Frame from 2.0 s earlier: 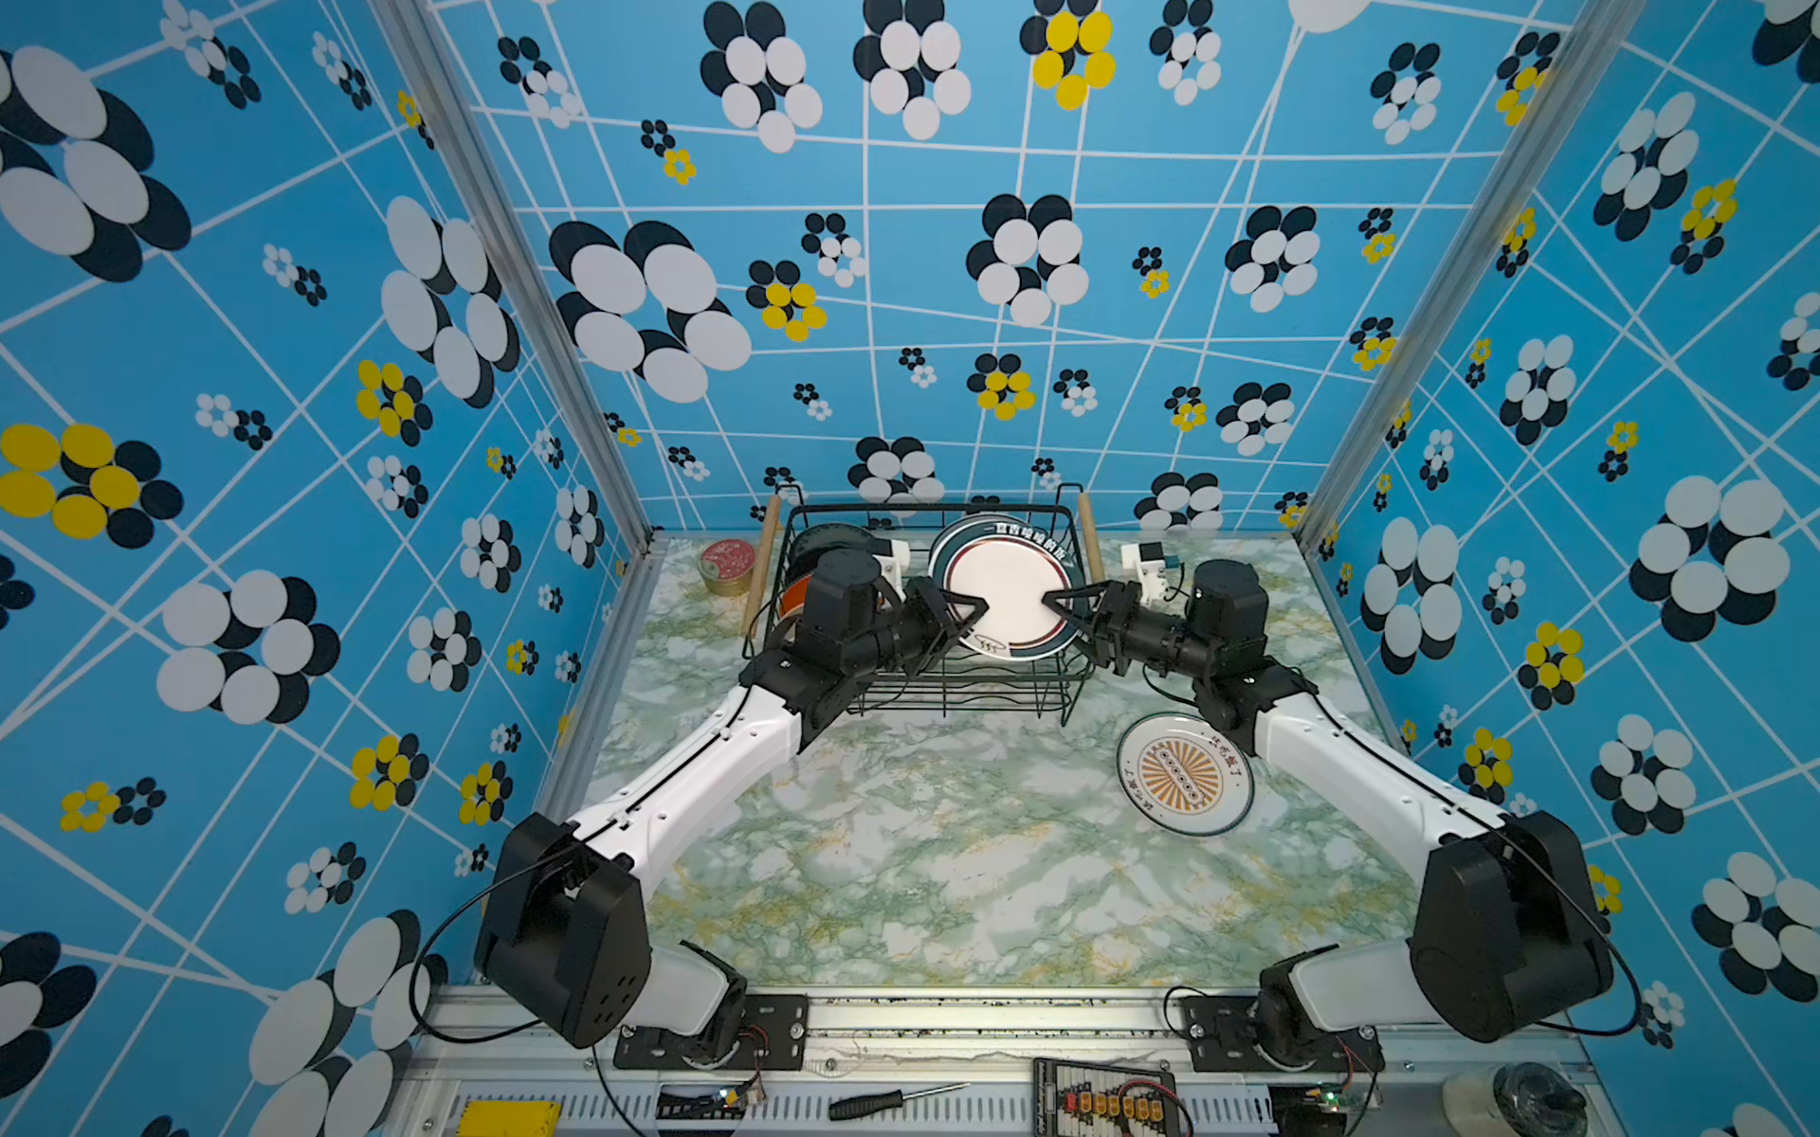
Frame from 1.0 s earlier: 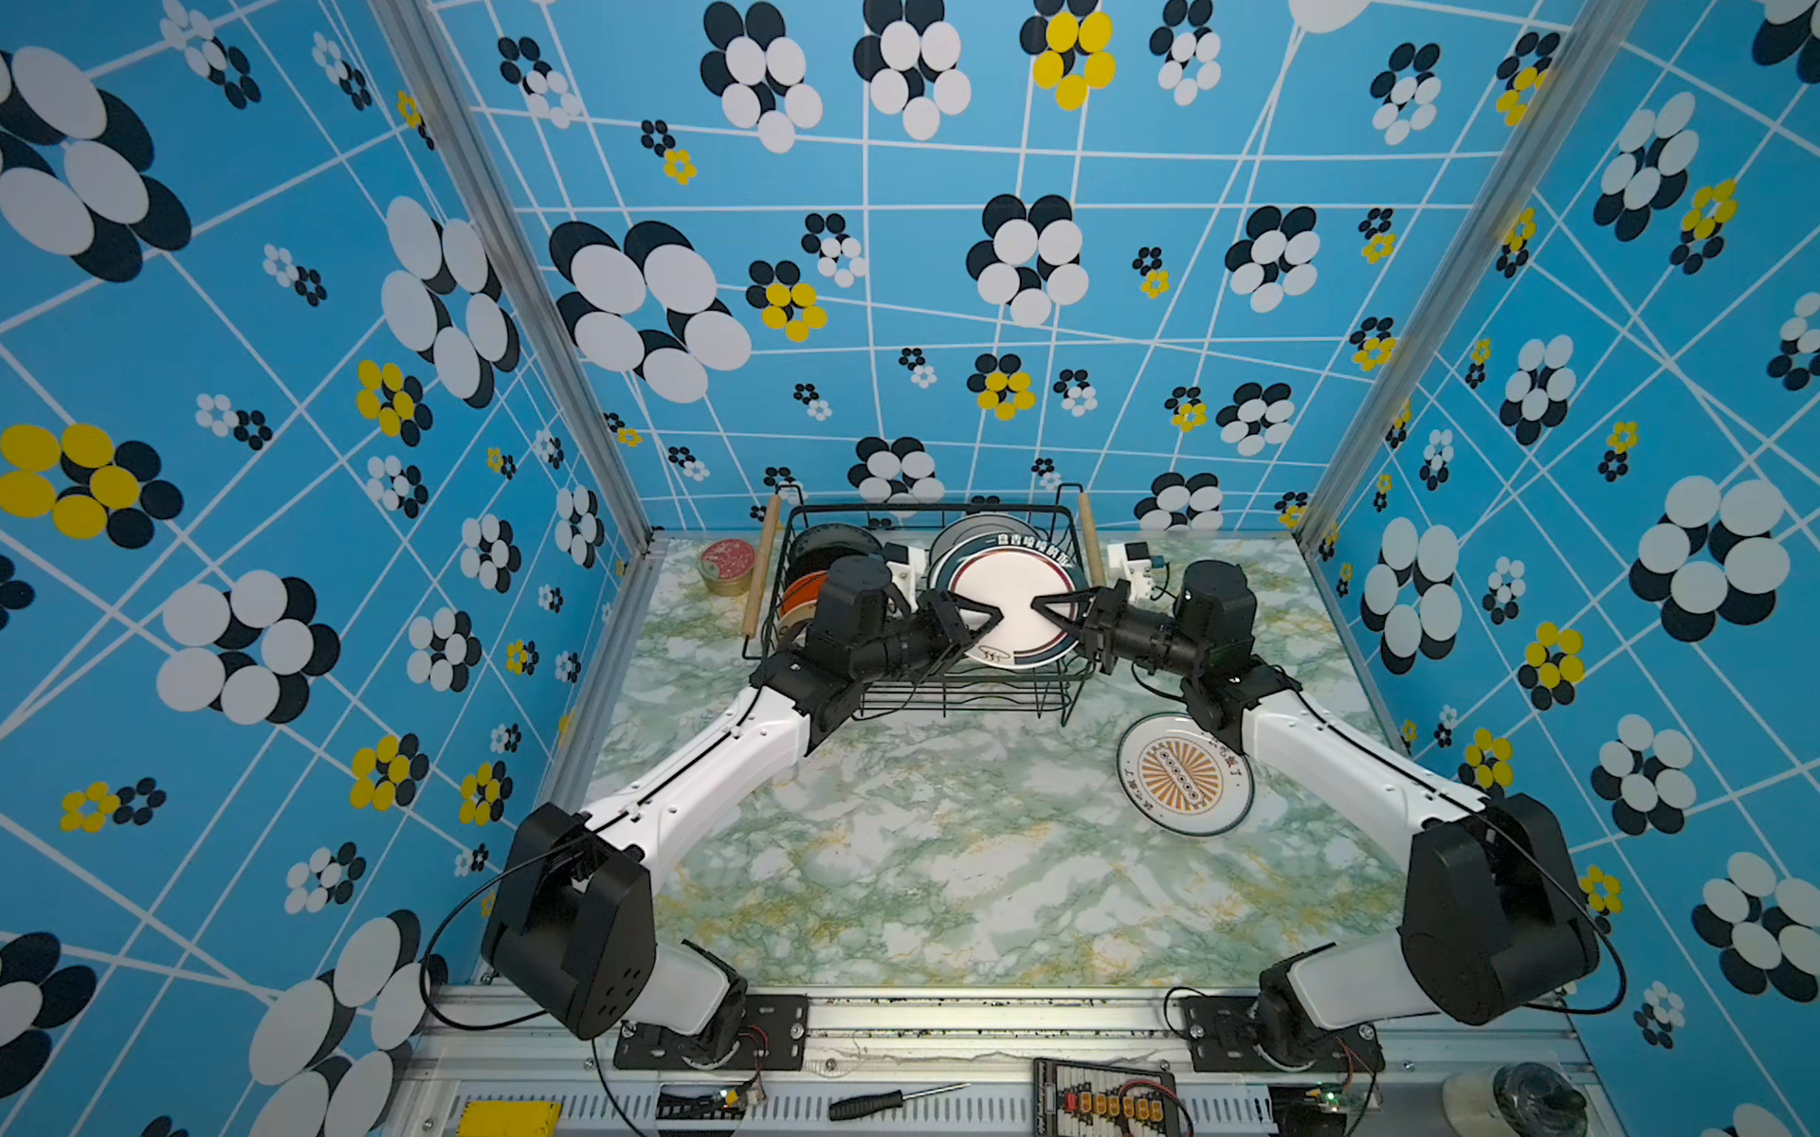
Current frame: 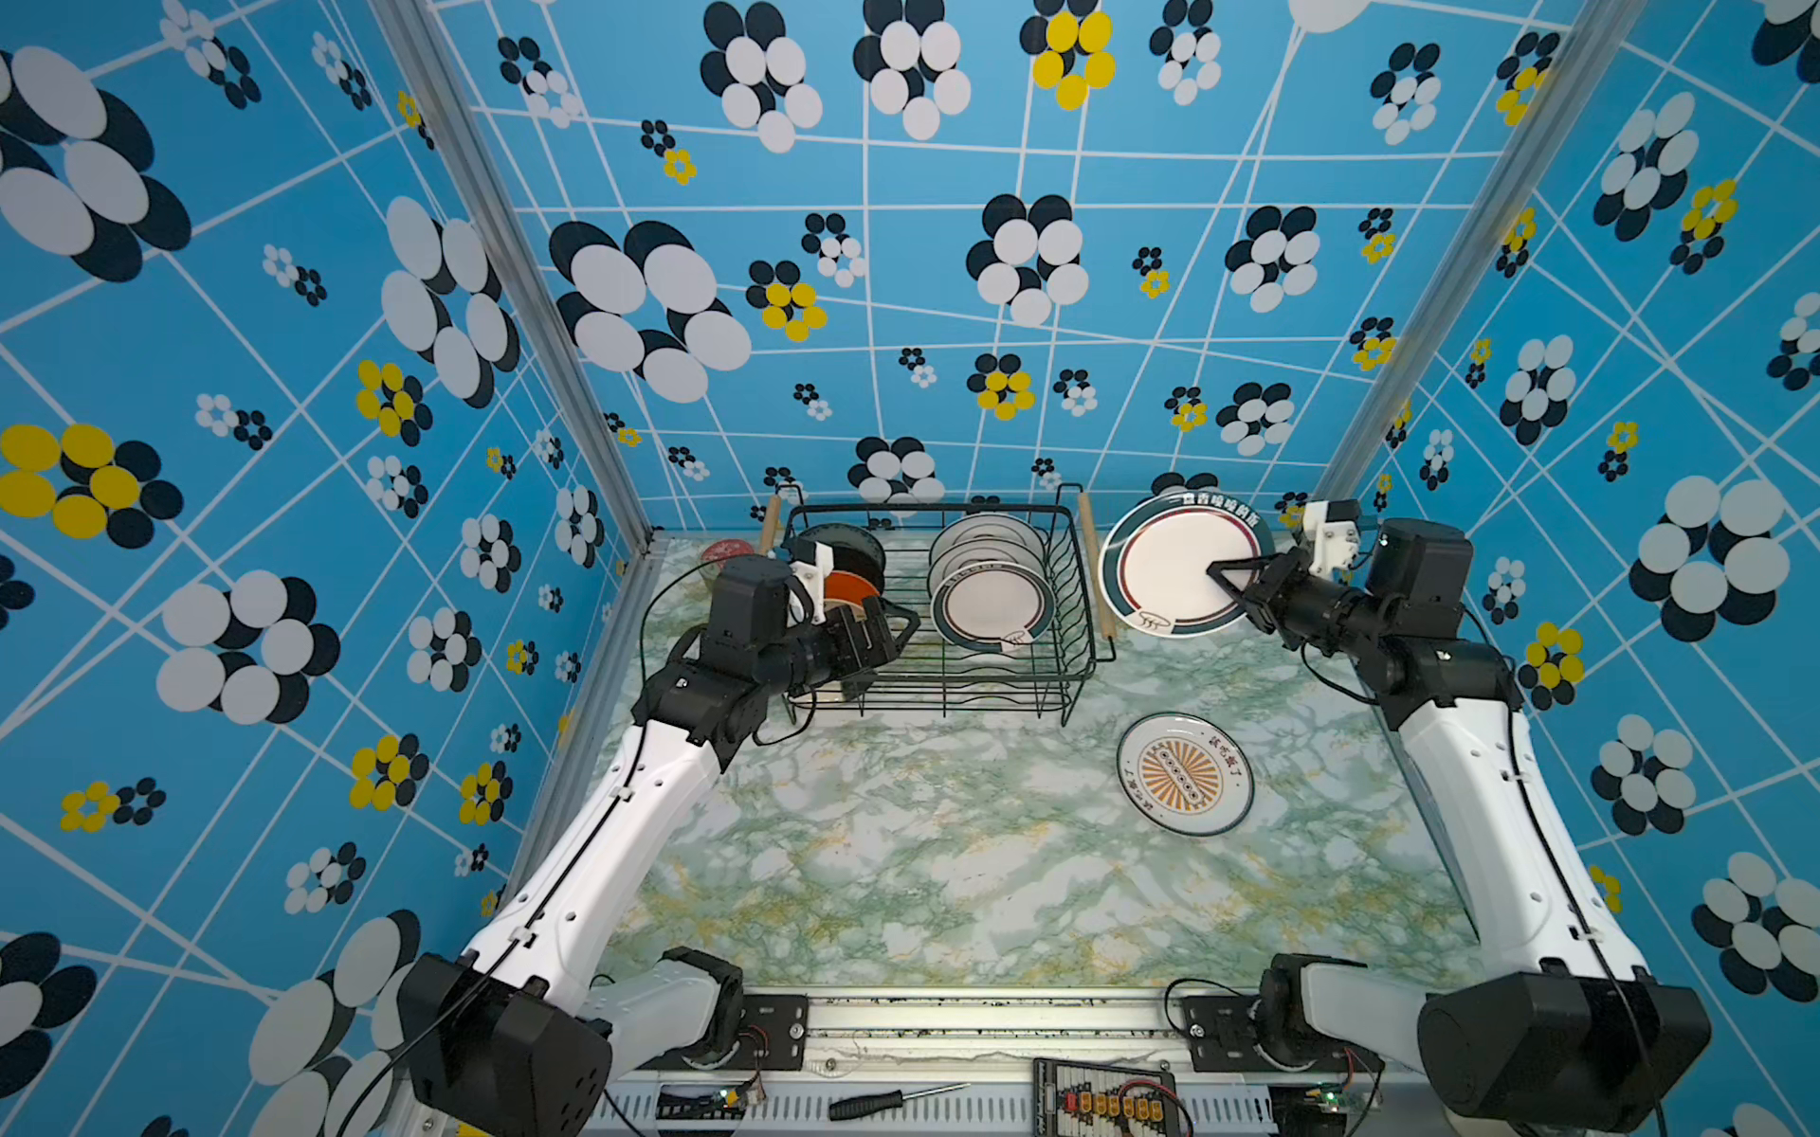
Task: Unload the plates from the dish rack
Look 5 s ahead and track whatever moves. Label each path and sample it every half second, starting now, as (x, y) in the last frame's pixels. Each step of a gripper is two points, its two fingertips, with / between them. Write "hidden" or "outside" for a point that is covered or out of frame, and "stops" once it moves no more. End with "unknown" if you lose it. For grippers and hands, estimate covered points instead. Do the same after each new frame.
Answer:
green-rimmed white plate: (1186, 563) (1257, 677) (1234, 745) (1211, 765) (1200, 766) (1188, 767) stops
robot's left gripper: (861, 636)/(915, 617) (851, 633)/(913, 617) (877, 637)/(947, 630) (877, 633)/(950, 631) (905, 632)/(976, 643) (906, 622)/(975, 632) stops
robot's right gripper: (1210, 568)/(1213, 573) (1277, 678)/(1284, 684) (1254, 746)/(1260, 751) (1232, 766)/(1238, 771) (1218, 757)/(1223, 762) (1213, 762)/(1220, 769) (1212, 776)/(1232, 794) (1209, 784)/(1238, 810) (1210, 783)/(1245, 811) (1207, 785)/(1247, 816) (1193, 761)/(1250, 804)

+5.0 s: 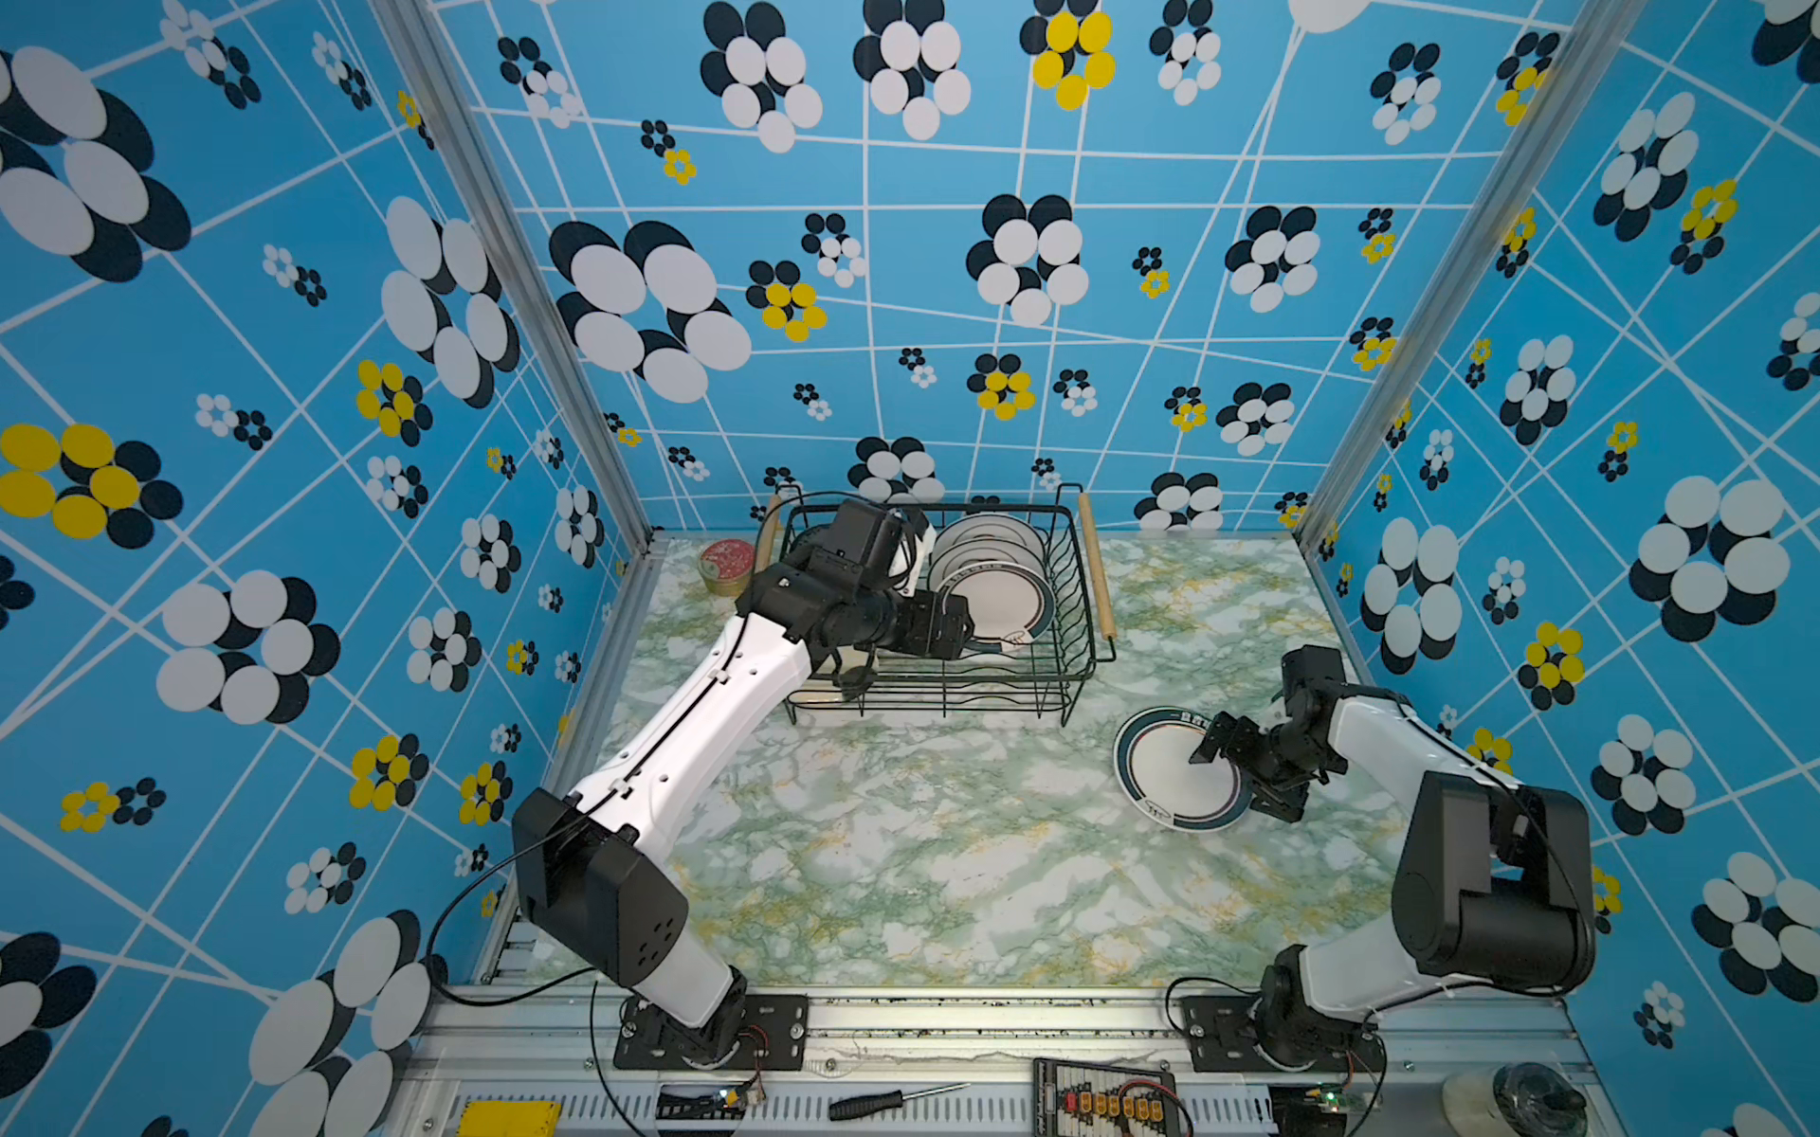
green-rimmed white plate: (992, 605) (992, 605) (992, 605) (992, 605) (992, 605) (992, 605) (995, 600) (1001, 586) (994, 586) (992, 590) (995, 553)
robot's left gripper: (904, 615)/(971, 625) (912, 580)/(974, 599) (941, 563)/(992, 593) (941, 563)/(987, 596) (953, 566)/(990, 594) (966, 575)/(987, 592) (971, 581)/(980, 590) (973, 584)/(976, 587) (968, 584)/(972, 588) (962, 596)/(966, 600) (965, 559)/(970, 560)
robot's right gripper: (1193, 761)/(1250, 804) (1188, 754)/(1249, 797) (1195, 753)/(1260, 792) (1196, 744)/(1262, 780) (1195, 744)/(1261, 780) (1194, 747)/(1260, 783) (1194, 745)/(1260, 781) (1191, 748)/(1256, 784) (1187, 745)/(1251, 782) (1190, 717)/(1253, 754) (1189, 657)/(1239, 698)

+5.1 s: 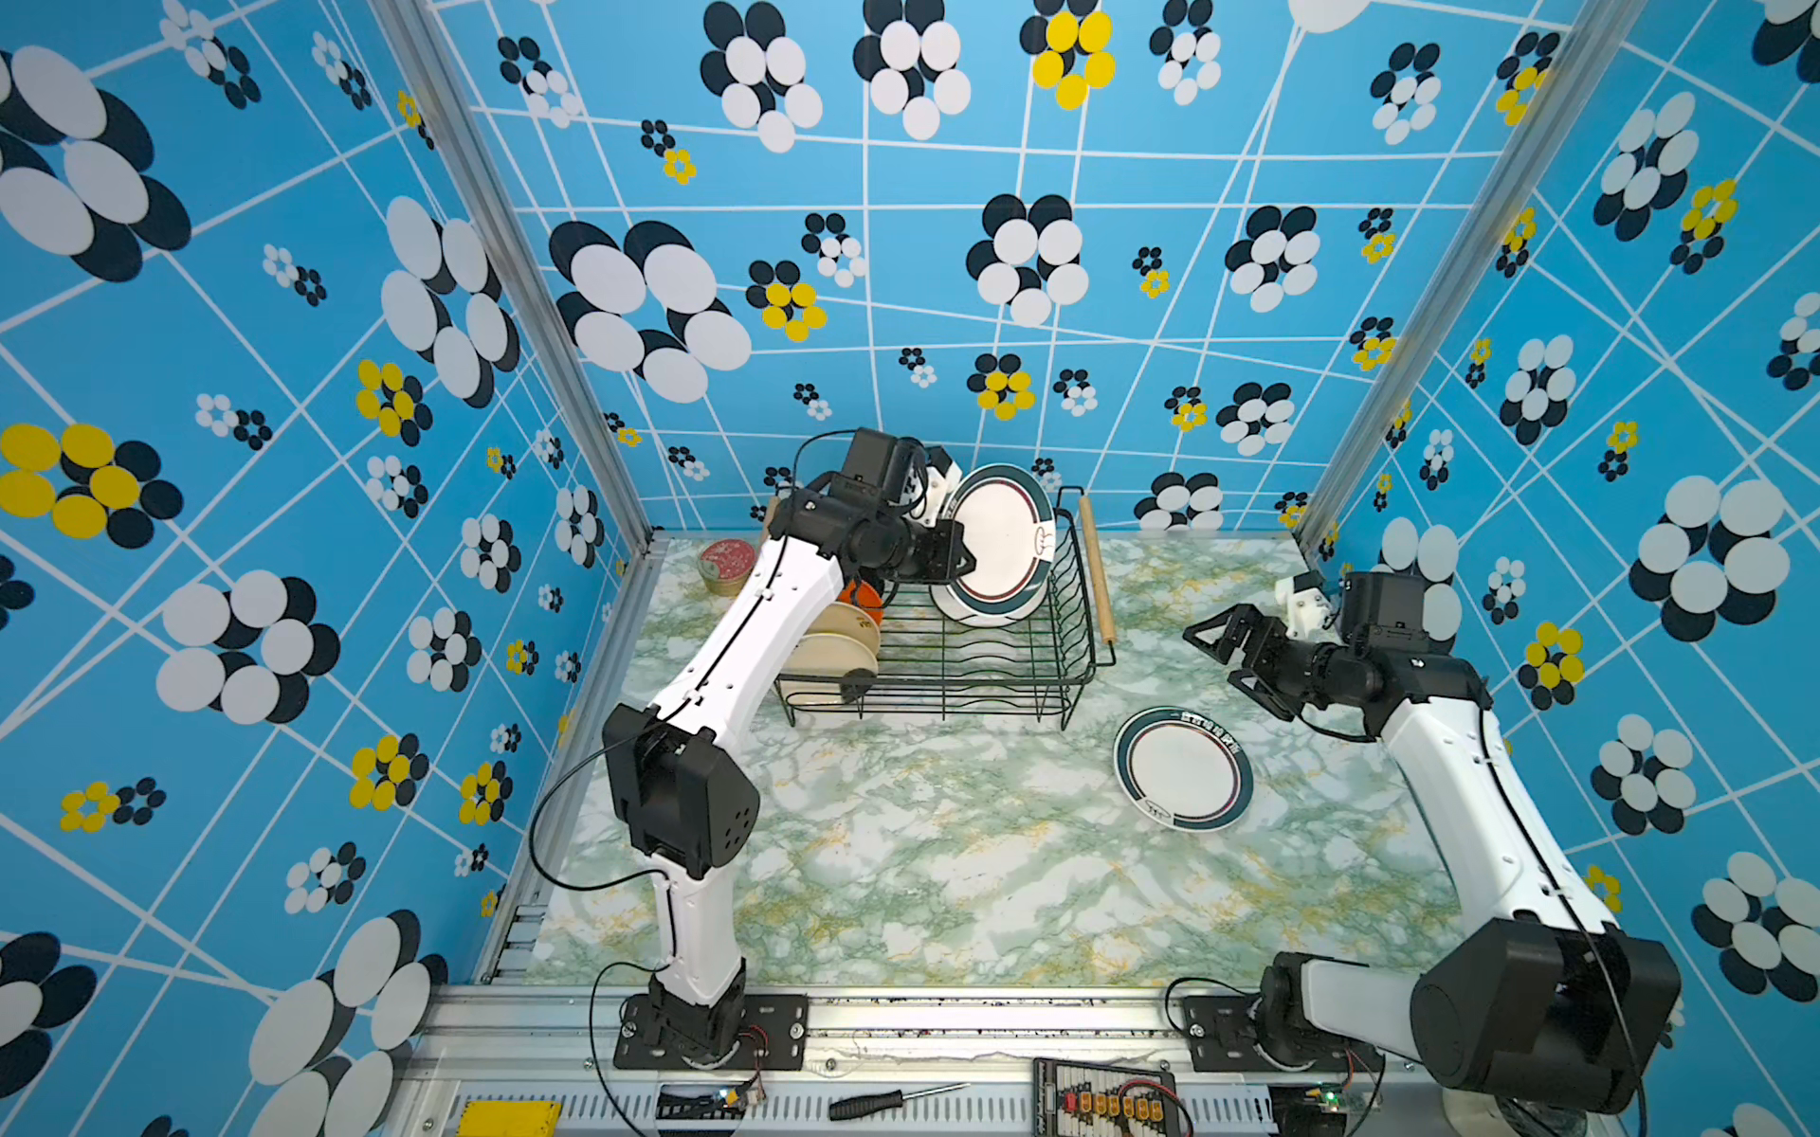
green-rimmed white plate: (995, 543) (1007, 556) (1014, 568) (1016, 576) (1018, 574) (1029, 564) (1095, 578) (1194, 613) (1233, 671) (1246, 726) (1224, 745)
robot's left gripper: (969, 560)/(975, 561) (992, 592)/(996, 588) (1004, 605)/(1007, 601) (1013, 604)/(1015, 599) (1013, 609)/(1020, 596) (991, 620)/(1010, 596) (880, 614)/(913, 593) (837, 620)/(894, 597) (846, 598)/(908, 583) (889, 597)/(959, 596) (893, 602)/(966, 607)
robot's right gripper: (1186, 634)/(1229, 677) (1126, 578)/(1142, 618) (1061, 585)/(1068, 611) (1053, 577)/(1054, 592) (1045, 584)/(1046, 588) (1045, 581)/(1046, 585) (1120, 569)/(1122, 573) (1221, 619)/(1226, 622) (1280, 684)/(1287, 687) (1271, 739)/(1278, 743) (1250, 755)/(1256, 758)

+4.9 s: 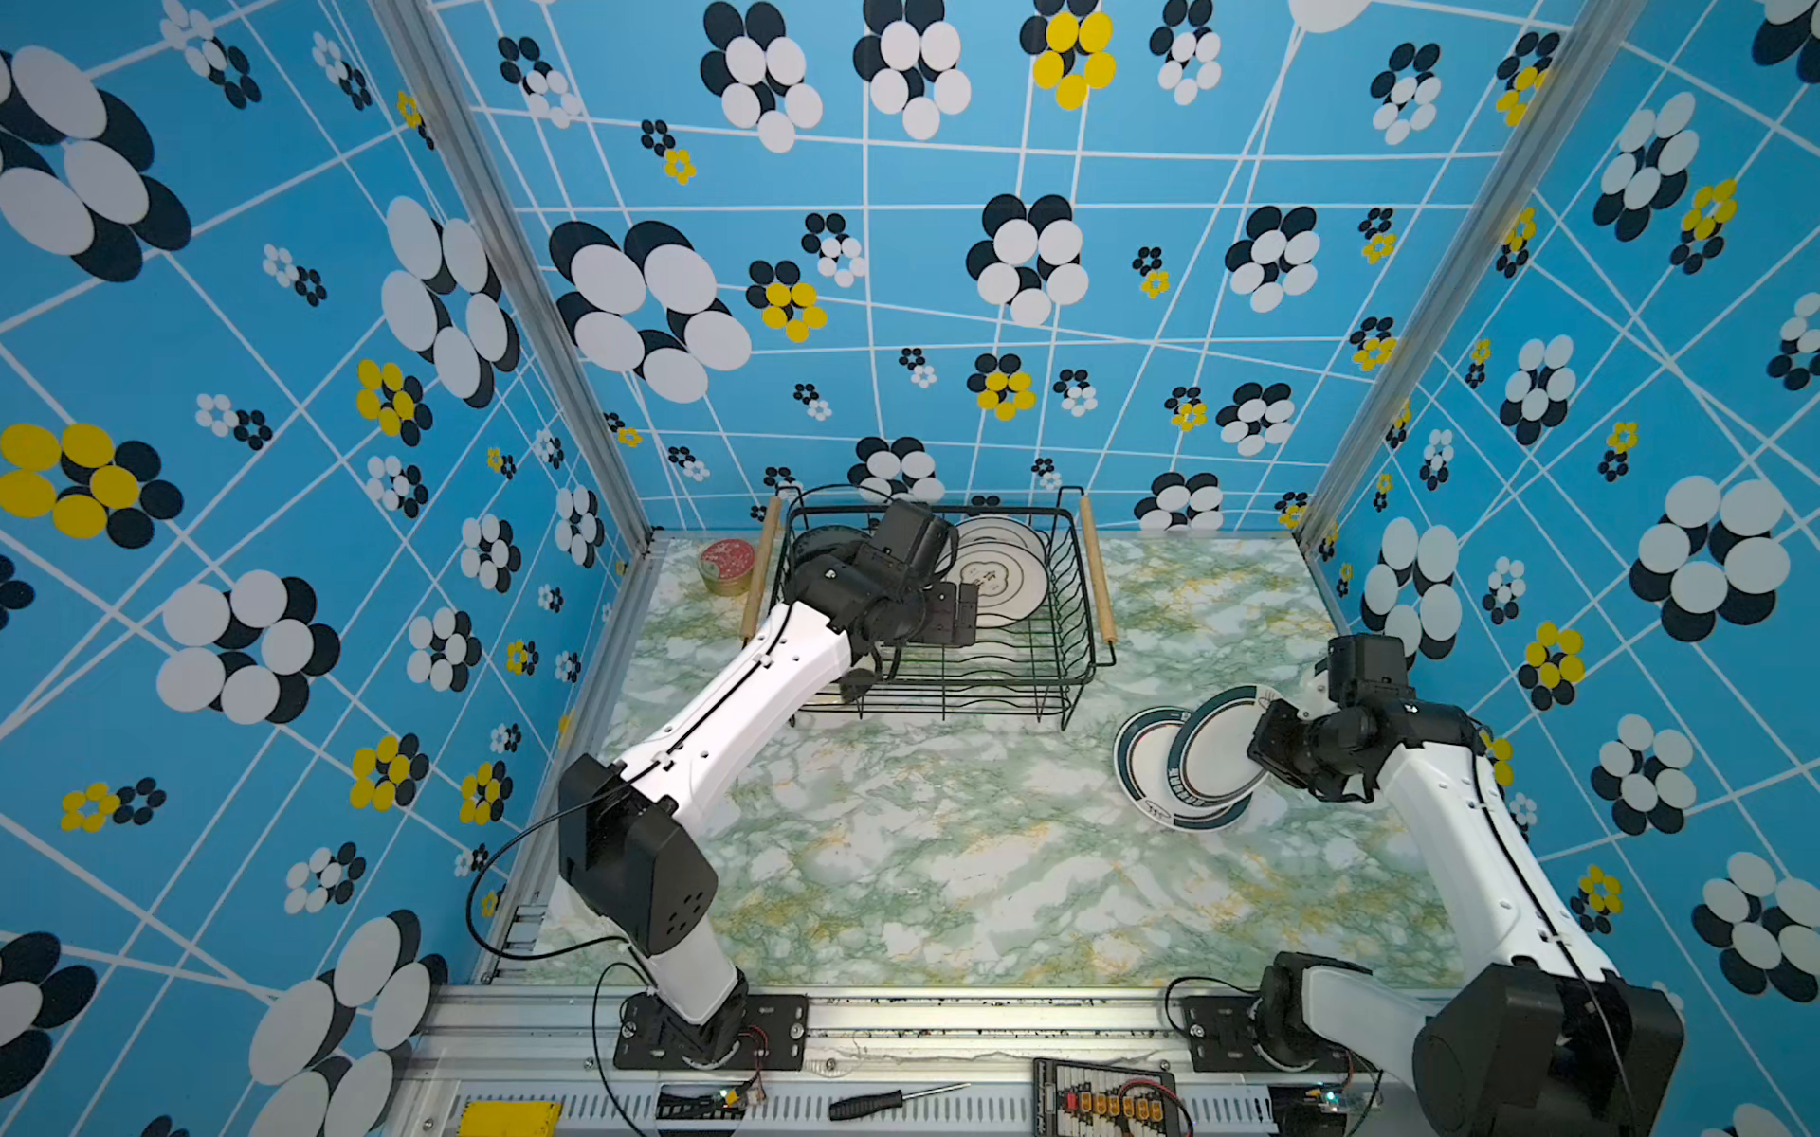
green-rimmed white plate: (1226, 745) (1211, 750) (1199, 758) (1192, 766) stops
robot's left gripper: (895, 606)/(968, 609) (895, 599)/(969, 612) (909, 595)/(982, 610) (915, 590)/(988, 604) (896, 589)/(969, 598) (896, 591)/(967, 597) (892, 595)/(962, 600) (885, 590)/(956, 597) (881, 579)/(951, 595) (912, 548)/(972, 570) (931, 537)/(979, 572)
robot's right gripper: (1252, 753)/(1258, 757) (1238, 758)/(1243, 762) (1228, 762)/(1234, 768) (1220, 774)/(1238, 790) (1214, 777)/(1242, 802) (1211, 782)/(1242, 809) (1206, 781)/(1242, 808) (1200, 781)/(1249, 813) (1193, 773)/(1259, 813) (1196, 732)/(1260, 770) (1192, 711)/(1255, 745)

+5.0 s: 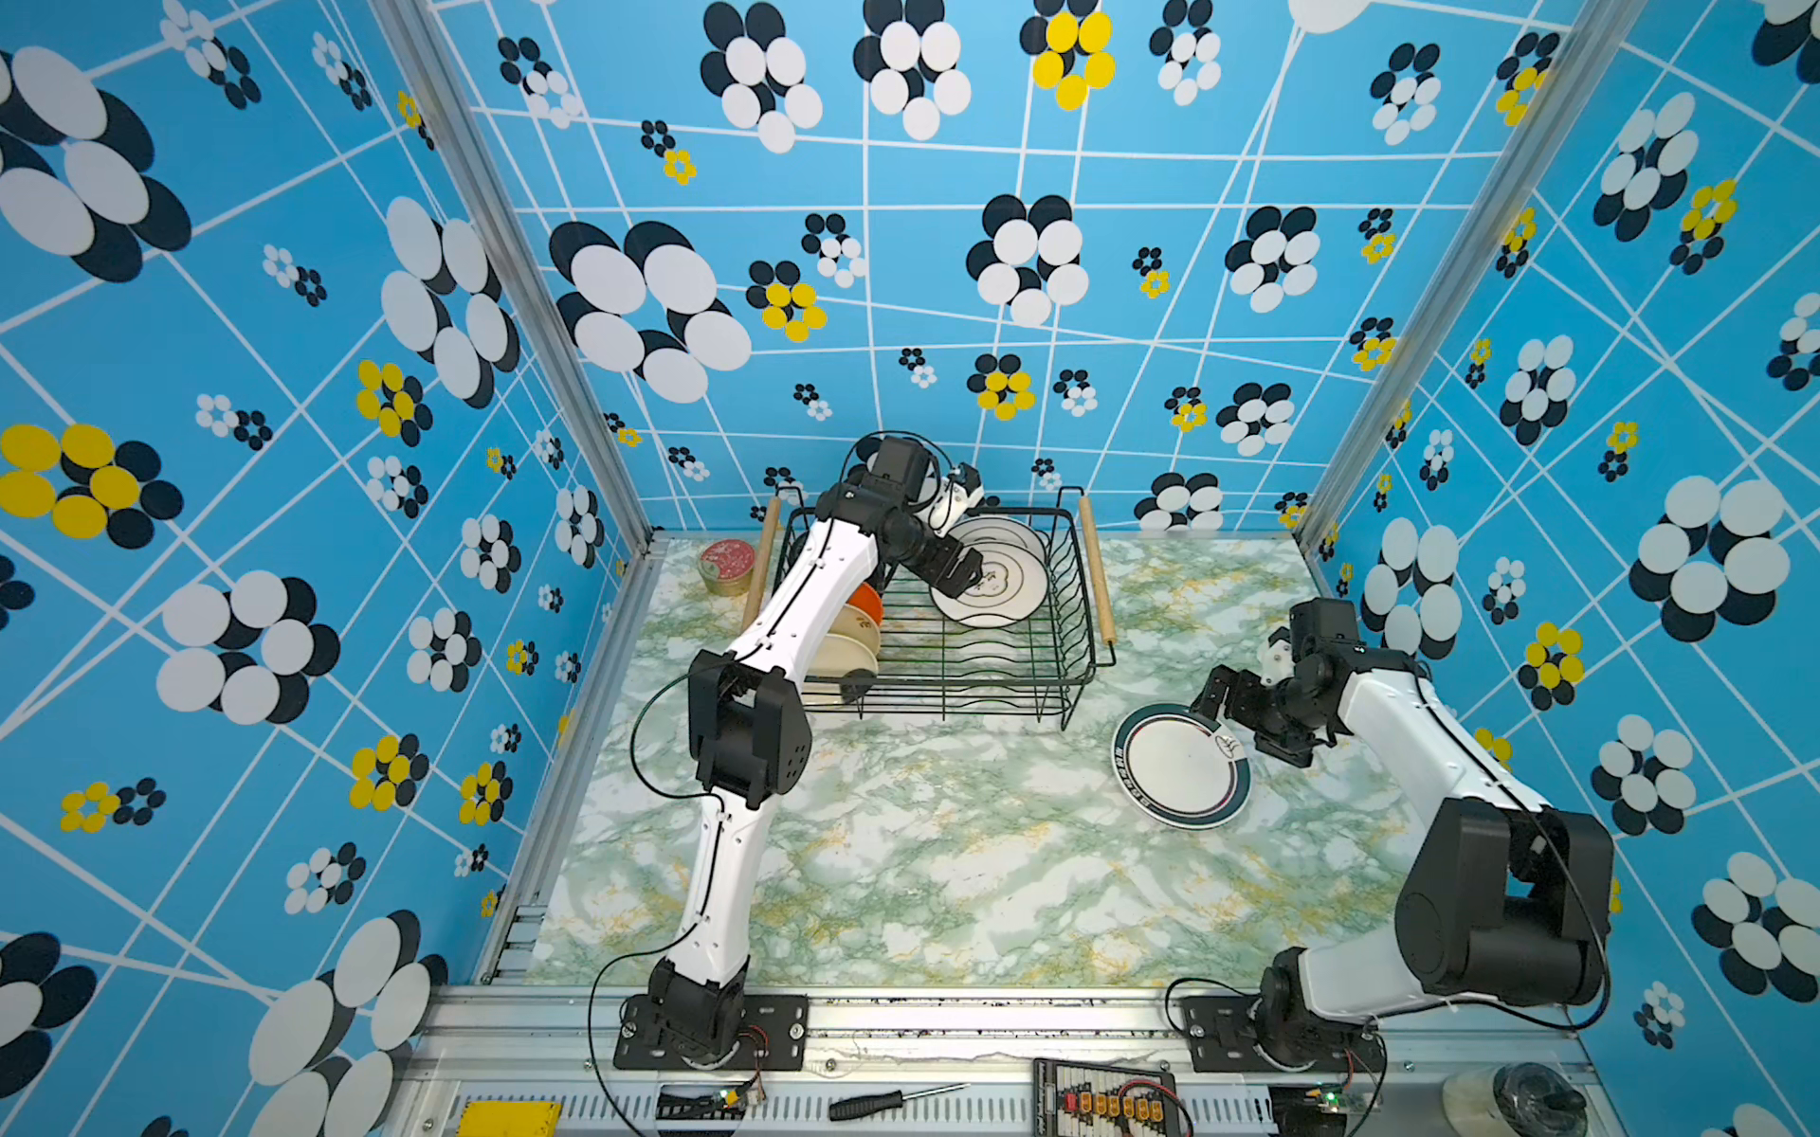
white plate with thin black rings: (987, 580) (987, 580) (987, 580) (989, 582) (990, 583) (990, 585) (989, 586) (988, 586) (986, 587) (984, 594) (994, 543)
robot's left gripper: (932, 537)/(980, 571) (942, 542)/(984, 583) (941, 529)/(982, 568) (948, 538)/(985, 576) (957, 547)/(980, 573) (962, 558)/(972, 569) (961, 563)/(965, 568) (963, 564)/(965, 567) (951, 577)/(953, 580) (947, 585)/(949, 588) (950, 553)/(954, 554)
robot's right gripper: (1193, 710)/(1256, 745) (1191, 712)/(1254, 746) (1193, 711)/(1255, 745) (1198, 711)/(1261, 746) (1199, 711)/(1263, 746) (1200, 712)/(1264, 746) (1200, 711)/(1264, 746) (1199, 710)/(1263, 745) (1201, 702)/(1264, 738) (1205, 694)/(1268, 730) (1193, 652)/(1242, 691)

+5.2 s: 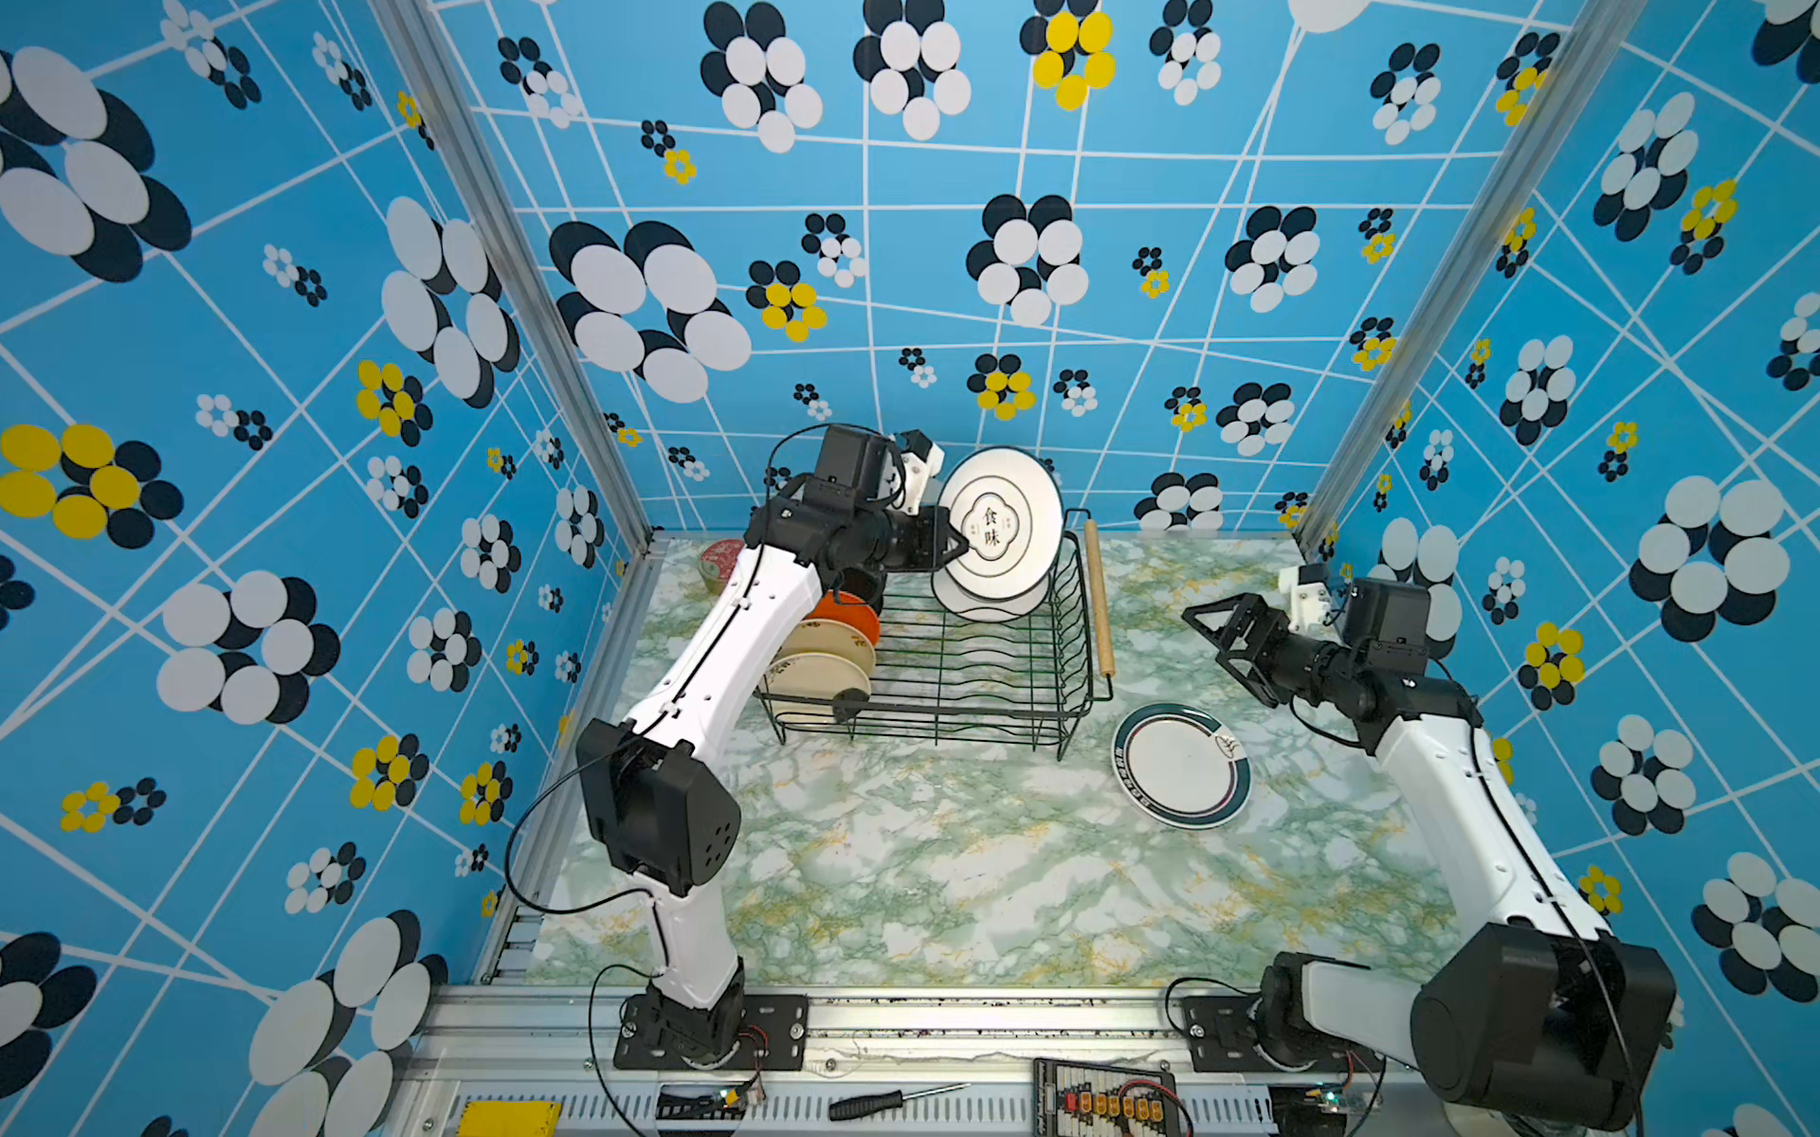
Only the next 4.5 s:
white plate with thin black rings: (998, 523) (1046, 554) (1066, 563) (1079, 568) (1090, 571) (1092, 568) (1174, 625) (1224, 684) (1212, 731) (1207, 742)
robot's left gripper: (964, 542)/(968, 542) (1024, 581)/(1027, 580) (1048, 590)/(1051, 588) (1064, 600)/(1067, 598) (1054, 609)/(1070, 596) (994, 603)/(1022, 595) (941, 601)/(978, 607) (897, 588)/(950, 599) (857, 582)/(928, 592) (853, 581)/(927, 590)
robot's right gripper: (1186, 614)/(1217, 656) (1145, 572)/(1153, 614) (1116, 573)/(1120, 603) (1100, 581)/(1100, 590) (1099, 585)/(1099, 590) (1107, 579)/(1109, 584) (1220, 604)/(1224, 609) (1239, 703)/(1245, 709) (1228, 745)/(1233, 751) (1223, 751)/(1229, 757)

